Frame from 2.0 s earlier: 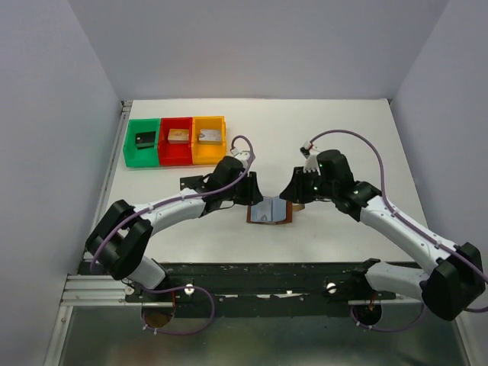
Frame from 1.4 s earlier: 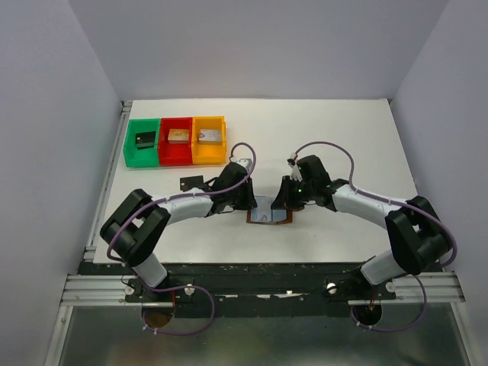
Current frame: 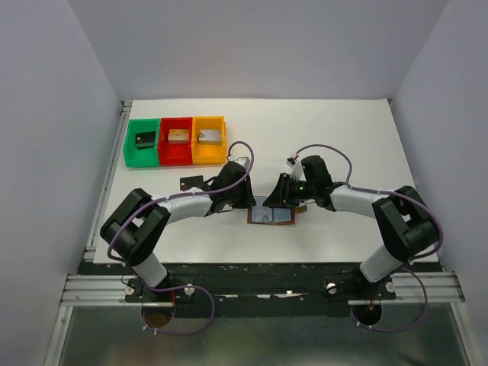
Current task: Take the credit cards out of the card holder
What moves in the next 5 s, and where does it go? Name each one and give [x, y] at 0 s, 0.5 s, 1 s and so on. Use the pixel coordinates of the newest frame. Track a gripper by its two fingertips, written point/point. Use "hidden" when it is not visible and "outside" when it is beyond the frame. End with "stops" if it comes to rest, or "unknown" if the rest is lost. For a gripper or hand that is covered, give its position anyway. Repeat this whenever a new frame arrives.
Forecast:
robot's right gripper: [264, 204]/[269, 205] [266, 208]/[272, 209] [268, 211]/[274, 213] stops

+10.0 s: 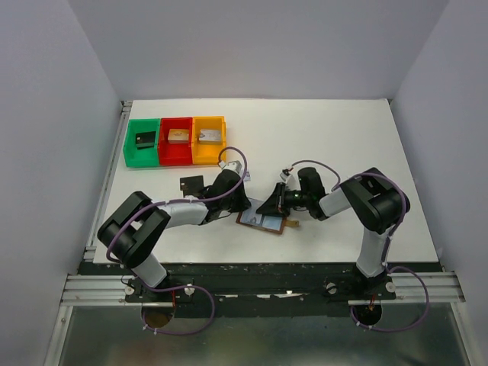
silver credit card: [255, 213] [256, 215] [257, 215] [258, 215] [260, 215] [262, 215] [263, 215] [264, 215] [269, 215] [276, 215] [287, 208]
robot's left gripper: [251, 204]/[251, 204] [249, 206]/[249, 206] [250, 206]/[250, 206] [250, 206]/[250, 206] [250, 206]/[250, 206] [250, 206]/[250, 206] [250, 206]/[250, 206] [250, 206]/[250, 206] [251, 207]/[251, 207] [252, 209]/[252, 209] [253, 212]/[257, 213]
robot's right gripper: [257, 212]/[258, 213] [257, 213]/[258, 215] [255, 210]/[257, 213] [258, 210]/[260, 212] [262, 212]/[264, 214] [264, 212]/[266, 214] [266, 212]/[267, 213] [268, 213]/[268, 213] [271, 213]/[271, 213] [280, 215]/[280, 215] [291, 208]/[291, 208]

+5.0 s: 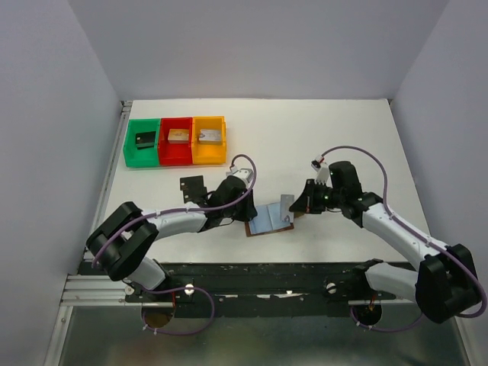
silver credit card: [287, 208] [285, 211] [273, 224] [269, 232] [264, 225] [252, 201] [236, 187] [236, 182] [239, 187] [240, 191] [240, 193]
robot's left gripper: [253, 212]/[257, 213] [257, 187]/[272, 195] [260, 202]/[262, 216] [262, 220]/[261, 225] [262, 224]/[262, 224] [257, 202]/[257, 202] [225, 183]/[225, 183] [226, 180]/[226, 180] [232, 185]/[232, 185] [233, 188]/[234, 187] [226, 189]/[231, 185]
robot's right gripper: [291, 208]/[291, 208] [290, 208]/[290, 208] [275, 226]/[275, 226] [273, 231]/[273, 231] [273, 233]/[273, 233] [277, 214]/[283, 206] [286, 203]/[295, 199] [285, 205]/[294, 201] stops

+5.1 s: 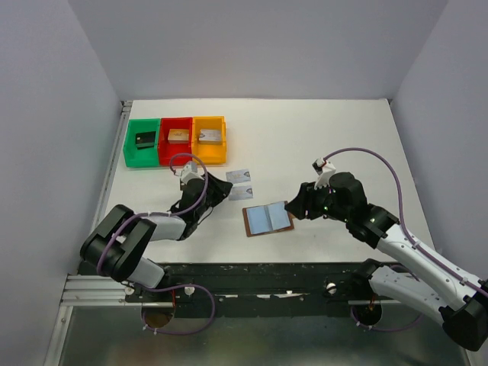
robot's left gripper: [224, 188]/[231, 183] [212, 178]/[227, 171] [206, 196]/[225, 189] [213, 198]/[231, 193] [240, 201]/[255, 202] [266, 203]/[278, 207] [269, 212]/[282, 217] [264, 214]/[272, 217] [272, 214]/[280, 218] [281, 218]/[291, 226] [245, 207]/[264, 211]
robot's right gripper: [286, 206]/[295, 203] [293, 209]/[306, 209] [297, 213]/[308, 214] [297, 212]/[300, 212] [294, 207]/[294, 207] [290, 207]/[290, 207] [290, 210]/[290, 210] [290, 211]/[290, 211] [294, 213]/[294, 213] [300, 219]/[300, 219] [300, 219]/[300, 219]

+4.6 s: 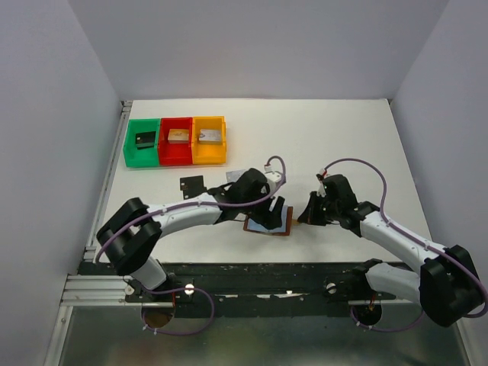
robot's left gripper: [268, 215]/[281, 224] [245, 207]/[264, 212] [249, 214]/[266, 217] [259, 216]/[274, 221] [269, 218]/[281, 226] [276, 214]/[288, 223] [265, 212]/[279, 219] [288, 213]/[300, 224] [290, 212]/[302, 222] [257, 196]/[269, 202] [255, 208]/[255, 208]
robot's right gripper: [300, 219]/[300, 219] [300, 219]/[300, 219] [300, 220]/[300, 220] [299, 222]/[299, 222] [299, 223]/[299, 223] [299, 223]/[299, 223] [299, 223]/[299, 223] [300, 223]/[300, 223] [303, 219]/[310, 220] [287, 212]/[293, 212] [269, 214]/[273, 215]

